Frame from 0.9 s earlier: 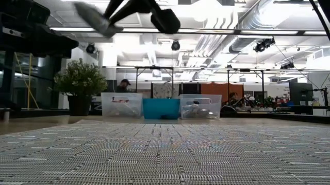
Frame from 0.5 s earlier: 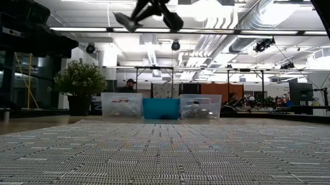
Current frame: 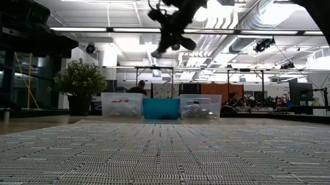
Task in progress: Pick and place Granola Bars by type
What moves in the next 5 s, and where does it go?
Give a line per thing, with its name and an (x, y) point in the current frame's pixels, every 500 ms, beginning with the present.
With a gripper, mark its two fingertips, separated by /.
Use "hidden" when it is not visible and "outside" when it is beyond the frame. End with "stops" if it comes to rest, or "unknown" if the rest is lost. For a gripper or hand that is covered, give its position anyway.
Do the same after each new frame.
silver wrapped granola bar: (157, 54) (162, 75) (166, 88) hidden hidden hidden hidden hidden hidden hidden hidden
right gripper: (157, 51)/(160, 53) (161, 72)/(165, 74) (164, 84)/(167, 86) (163, 83)/(166, 85) (162, 82)/(165, 85) (165, 68)/(168, 71) (166, 38)/(168, 41) (157, 14)/(159, 16) (153, 1)/(155, 2) outside outside

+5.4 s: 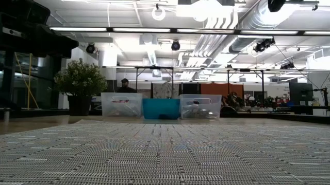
right gripper: outside outside outside outside (254, 13)/(252, 18) (254, 44)/(253, 48) (261, 75)/(261, 78) (267, 82)/(269, 86) stops

